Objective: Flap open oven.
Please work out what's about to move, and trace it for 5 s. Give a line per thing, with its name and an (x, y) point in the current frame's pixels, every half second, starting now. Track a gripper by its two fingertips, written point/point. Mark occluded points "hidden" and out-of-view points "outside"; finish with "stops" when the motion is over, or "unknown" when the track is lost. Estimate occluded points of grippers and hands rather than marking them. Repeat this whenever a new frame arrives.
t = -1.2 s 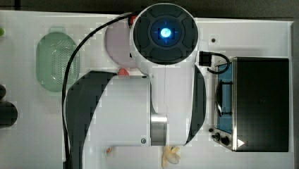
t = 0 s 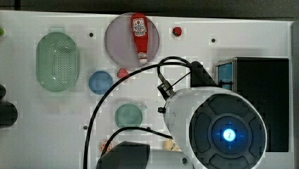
blue oven door with black handle: (224, 97) (224, 97) (224, 97) (224, 97) (224, 97) (224, 97) (222, 97) (216, 97) (206, 97) (201, 97) (199, 97)
gripper: (180, 112)/(171, 100) (188, 114)/(180, 106) (225, 106)/(217, 102) (241, 109)/(233, 107) (239, 101)/(231, 99) (233, 100)/(225, 100) (231, 100)/(223, 100) (214, 97)/(206, 98) (196, 96)/(189, 97) (182, 101)/(176, 101) (179, 97)/(173, 96)

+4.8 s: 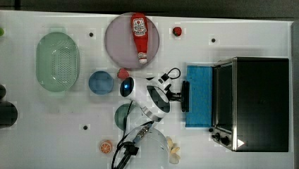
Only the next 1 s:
gripper: (181, 99)/(175, 99) (171, 89)/(165, 86) (162, 84)/(155, 77)

